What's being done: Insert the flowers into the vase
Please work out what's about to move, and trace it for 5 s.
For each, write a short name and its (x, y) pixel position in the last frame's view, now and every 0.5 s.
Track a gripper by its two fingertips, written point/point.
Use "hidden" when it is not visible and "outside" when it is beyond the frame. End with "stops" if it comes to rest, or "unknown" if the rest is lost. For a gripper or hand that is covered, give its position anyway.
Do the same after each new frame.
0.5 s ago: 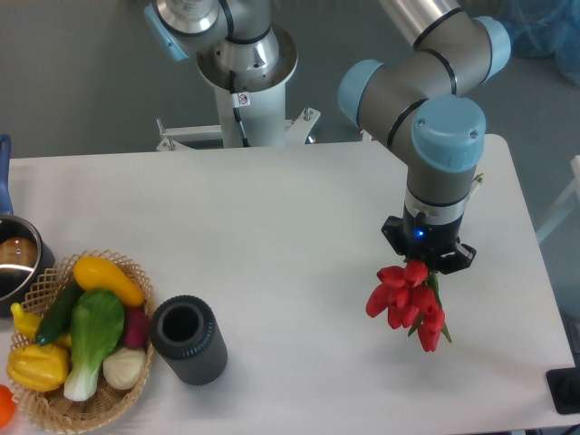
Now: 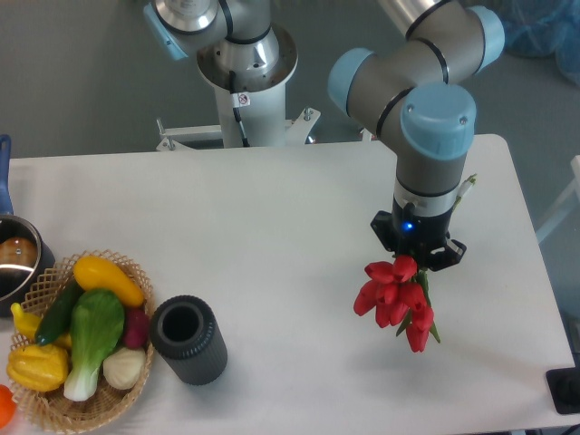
red tulip bouquet: (408, 280) (365, 288) (321, 296) (284, 289) (259, 242) (223, 231) (188, 251) (169, 264) (167, 279) (176, 298) (183, 315)
gripper: (411, 270)/(411, 270) (378, 285)/(378, 285) (326, 290)/(324, 288) (296, 292)/(289, 287) (262, 255)/(255, 248) (221, 236)/(215, 228) (189, 259)/(183, 250) (170, 267)/(164, 258) (166, 277)/(160, 267) (176, 296)/(170, 286) (187, 315)/(180, 305)

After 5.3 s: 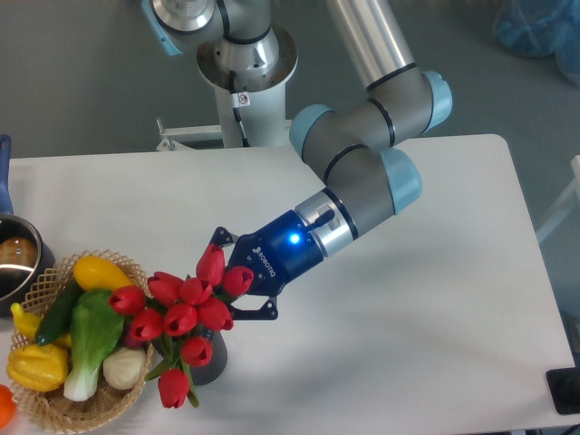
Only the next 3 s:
red tulip bouquet: (184, 323) (186, 329) (183, 334) (187, 330) (194, 316) (188, 311) (187, 311)
gripper: (190, 319)/(183, 308) (195, 331)/(180, 308) (204, 337)/(180, 301) (214, 337)/(187, 297) (241, 326)/(200, 275) (251, 318)/(209, 273) (270, 309)/(226, 267)

